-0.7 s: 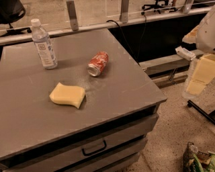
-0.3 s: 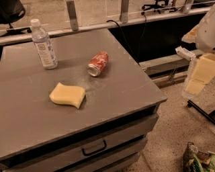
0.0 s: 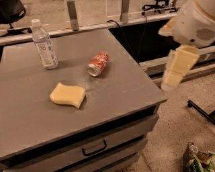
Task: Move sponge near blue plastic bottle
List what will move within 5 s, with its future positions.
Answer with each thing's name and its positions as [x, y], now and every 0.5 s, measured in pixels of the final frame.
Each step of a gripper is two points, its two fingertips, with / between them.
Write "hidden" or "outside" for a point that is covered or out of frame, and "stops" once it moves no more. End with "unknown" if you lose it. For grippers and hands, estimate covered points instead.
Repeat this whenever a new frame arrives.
robot gripper: [167, 89]/[163, 33] [116, 83]/[109, 30] [89, 86]/[84, 38] [74, 95]/[74, 52] [69, 102]/[72, 61] [69, 107]/[73, 66] [68, 110]/[72, 68] [72, 110]/[74, 72] [73, 109]/[74, 79] [73, 104]/[74, 87] [74, 103]/[74, 88]

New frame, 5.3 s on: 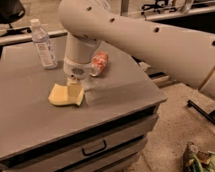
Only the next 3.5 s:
yellow sponge: [66, 95] [73, 81] [80, 67] [83, 56] [78, 51] [73, 45] [70, 45] [69, 45]
robot gripper: [74, 102]/[74, 88] [81, 88]/[80, 74] [87, 74]/[87, 61] [90, 62]/[89, 50] [84, 56]/[84, 45] [79, 51]/[79, 39] [76, 51]/[76, 36] [75, 53]/[75, 35]

